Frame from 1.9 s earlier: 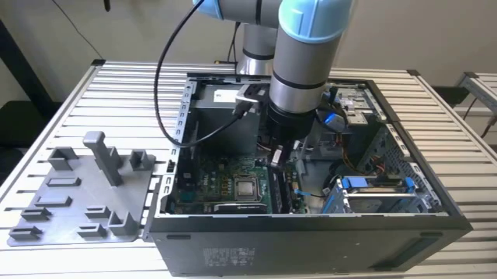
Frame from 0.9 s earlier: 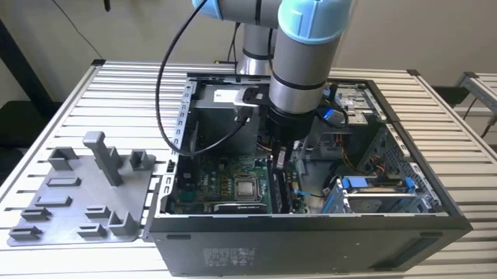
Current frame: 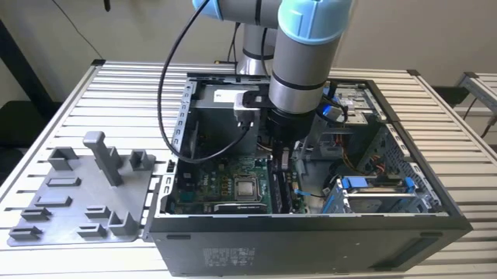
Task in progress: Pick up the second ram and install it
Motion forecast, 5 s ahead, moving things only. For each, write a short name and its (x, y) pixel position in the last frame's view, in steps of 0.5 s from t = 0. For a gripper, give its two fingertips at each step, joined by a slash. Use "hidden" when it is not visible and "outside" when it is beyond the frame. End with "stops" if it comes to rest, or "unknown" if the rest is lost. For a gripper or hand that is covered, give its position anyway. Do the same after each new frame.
gripper: (277, 170)/(277, 171) (277, 171)/(277, 171) (277, 174)/(277, 174) (277, 178)/(277, 178) (277, 180)/(277, 181) (277, 180)/(277, 180) (277, 177)/(277, 177) (278, 174)/(278, 175) (279, 172)/(279, 172) stops

